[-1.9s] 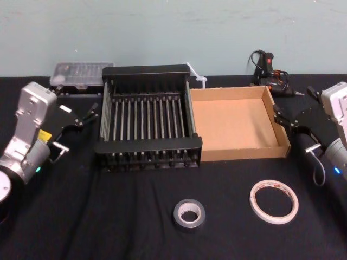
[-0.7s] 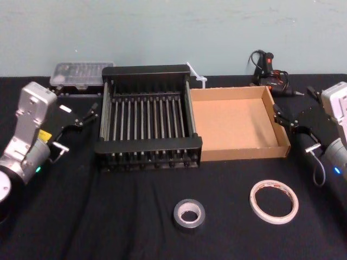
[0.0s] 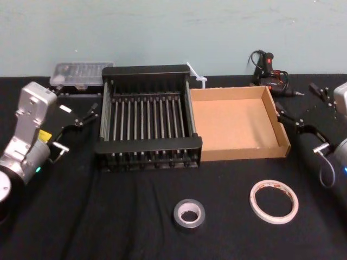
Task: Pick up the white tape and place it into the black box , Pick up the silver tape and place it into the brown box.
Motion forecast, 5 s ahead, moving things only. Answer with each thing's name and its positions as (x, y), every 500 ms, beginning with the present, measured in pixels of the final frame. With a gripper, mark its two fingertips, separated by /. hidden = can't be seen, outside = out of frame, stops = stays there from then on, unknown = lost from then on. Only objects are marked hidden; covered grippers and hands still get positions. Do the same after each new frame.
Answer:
robot's right gripper: (277, 103)/(309, 87) (284, 119)/(315, 102) (284, 153)/(311, 134) (275, 175)/(300, 156) (268, 184)/(291, 165) (266, 188)/(289, 169) (266, 189)/(289, 171) (266, 190)/(289, 171) (266, 190)/(289, 171) (269, 186)/(285, 174) (275, 183)/(281, 178)

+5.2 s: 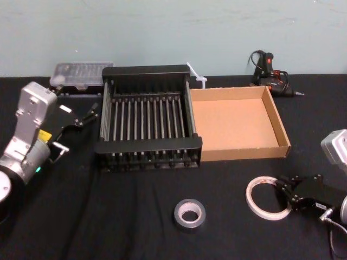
white tape roll: (269, 198) (270, 196) (271, 180) (266, 149) (249, 122) (216, 109) (188, 105) (173, 105) (170, 108) (169, 113) (163, 134)
robot's right gripper: (277, 182)/(280, 180) (277, 182)/(280, 180) (281, 167)/(284, 165) (279, 134)/(282, 132) (260, 105)/(263, 103) (226, 93)/(229, 91) (200, 89)/(203, 87) (184, 89)/(186, 87) (181, 91)/(183, 89) (180, 91)/(184, 88) (173, 95)/(188, 83)

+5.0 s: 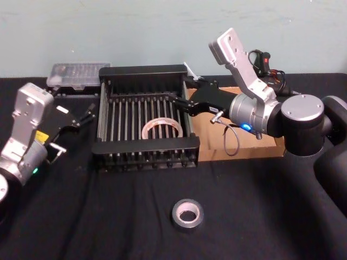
robot's right gripper: (173, 95)/(188, 83) (169, 99)/(192, 80) (175, 98)/(199, 79) (199, 110)/(223, 91) (211, 145)/(233, 123) (201, 180)/(219, 155) (193, 198)/(209, 171) (189, 206)/(204, 179) (185, 207)/(201, 180) (184, 208)/(200, 181) (184, 209)/(199, 183)

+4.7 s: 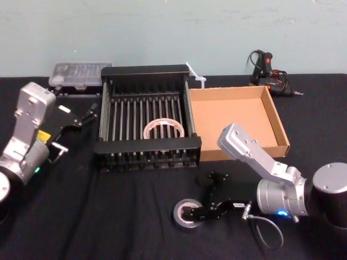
silver tape roll: (189, 215) (189, 215) (189, 215) (189, 211) (190, 209) (193, 204) (208, 181) (228, 143) (239, 127) (245, 119) (244, 122)
robot's right gripper: (184, 208)/(200, 182) (184, 209)/(199, 183) (185, 208)/(198, 184) (188, 201)/(195, 190) (191, 198)/(194, 193) (192, 197)/(194, 192) (209, 171)/(212, 166) (235, 130)/(239, 127) (247, 113)/(252, 110) (250, 110)/(255, 108) (249, 111)/(254, 108)

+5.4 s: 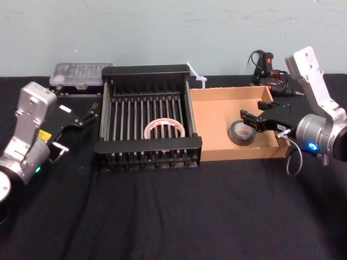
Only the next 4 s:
robot's right gripper: (243, 112)/(258, 106) (238, 115)/(263, 103) (243, 106)/(271, 94) (258, 93)/(291, 82) (264, 102)/(298, 93) stops

